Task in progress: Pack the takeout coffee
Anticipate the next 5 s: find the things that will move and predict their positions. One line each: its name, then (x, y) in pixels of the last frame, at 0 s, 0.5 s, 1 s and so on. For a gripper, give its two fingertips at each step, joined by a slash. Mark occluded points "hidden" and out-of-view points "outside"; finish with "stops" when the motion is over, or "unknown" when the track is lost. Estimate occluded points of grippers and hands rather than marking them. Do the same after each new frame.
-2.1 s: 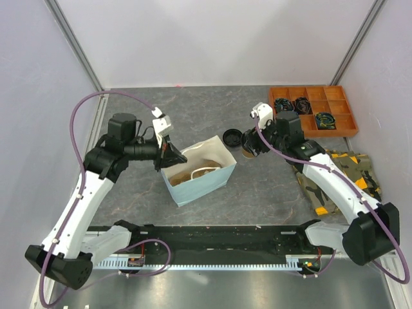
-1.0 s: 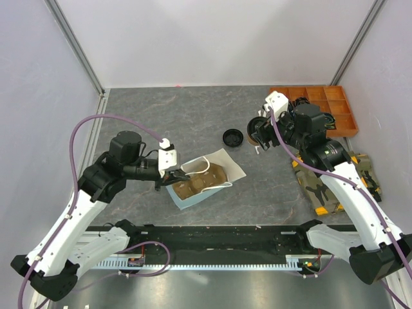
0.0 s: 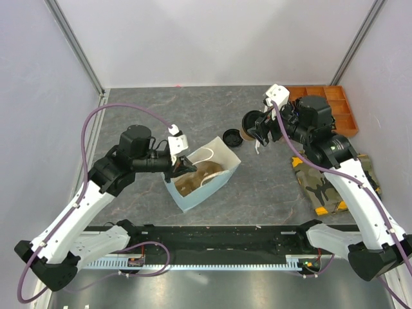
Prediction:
light blue paper bag: (202, 174) (200, 170) (201, 172) (200, 172) (201, 175) (201, 175) (200, 177) (201, 181) (202, 182) stops
brown coffee cup with black lid: (251, 125) (246, 124) (236, 110) (223, 127) (215, 140) (208, 153) (208, 160) (210, 166) (210, 165) stops
robot's left gripper: (197, 168)/(197, 168) (188, 151)/(188, 151) (189, 154)/(189, 154) (186, 149)/(186, 149) (186, 150)/(186, 150) (185, 151)/(185, 151) (189, 156)/(189, 156) (190, 160)/(190, 160) (189, 176)/(189, 176) (194, 175)/(194, 175) (195, 172)/(195, 172)
robot's right gripper: (250, 129)/(263, 114) (246, 127)/(259, 112) (238, 113)/(250, 97) (226, 131)/(233, 112) (219, 143)/(224, 126) (211, 154)/(214, 137) (206, 158)/(212, 142) (211, 169)/(215, 151) (214, 171)/(218, 153) (211, 170)/(214, 151) (209, 165)/(214, 147)

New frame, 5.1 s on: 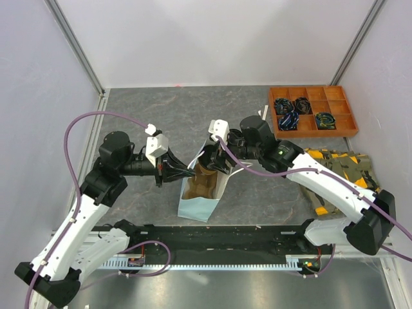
light blue paper bag: (203, 183) (204, 183) (203, 180) (202, 176) (197, 168) (196, 166) (199, 166) (202, 165) (204, 164) stops
brown coffee cup with black lid: (209, 162) (212, 165) (214, 166) (209, 163) (205, 157) (205, 153) (207, 154) (210, 156) stops
brown cardboard cup carrier: (202, 184) (203, 184) (203, 181) (200, 178) (199, 171) (200, 169) (202, 169) (205, 169) (207, 169) (208, 168) hidden
robot's left gripper: (196, 173)/(196, 173) (202, 176)/(202, 176) (202, 173)/(202, 173) (200, 166)/(200, 166) (190, 157)/(190, 157) (185, 150)/(185, 150) (184, 148)/(184, 148) (185, 148)/(185, 148) stops
robot's right gripper: (209, 164)/(214, 147) (211, 170)/(216, 153) (211, 170)/(217, 153) (208, 166)/(214, 149) (204, 161)/(210, 144) (204, 155)/(208, 138) (210, 160)/(213, 144) (211, 160)/(213, 144) (212, 160)/(214, 143) stops

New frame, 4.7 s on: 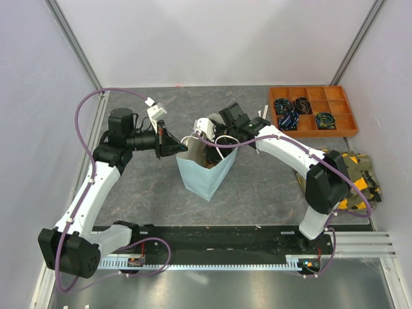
light blue paper bag: (207, 163) (206, 162) (206, 162) (206, 160) (208, 161) (209, 160) (209, 158) (209, 156) stops
robot's left gripper: (187, 148)/(187, 148) (188, 147)/(188, 147) (189, 147)/(189, 147) (189, 146)/(189, 146) (190, 147)/(190, 147) (193, 149)/(193, 149) (194, 148)/(194, 148) (191, 143)/(194, 148) (188, 138)/(194, 147) (187, 136)/(194, 147) (185, 133)/(194, 147)
robot's right gripper: (211, 161)/(214, 141) (210, 159)/(213, 139) (207, 152)/(212, 131) (208, 146)/(214, 125) (210, 146)/(215, 124) (208, 140)/(214, 117) (206, 126)/(216, 104) (206, 112)/(220, 90) (210, 103)/(227, 84) (214, 93)/(234, 77) (239, 78)/(262, 71)

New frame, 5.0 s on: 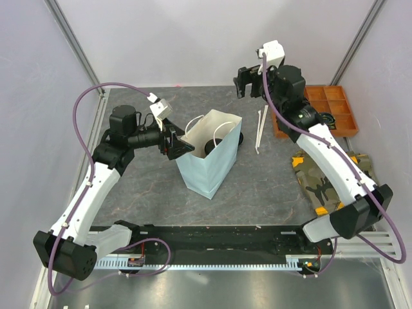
white wrapped straw: (258, 132) (258, 132) (258, 132) (258, 132) (258, 132) (258, 133) (261, 86) (237, 59) (213, 101) (205, 150) (204, 149)
robot's right gripper: (236, 78)/(260, 70) (264, 113)/(271, 112) (257, 119)/(262, 118) (256, 115)/(261, 115) (257, 117)/(262, 116) (257, 117)/(257, 117) (260, 75)/(260, 75) (250, 21)/(250, 21) (212, 63)/(212, 63) (201, 81)/(213, 74) (211, 71)/(235, 63)

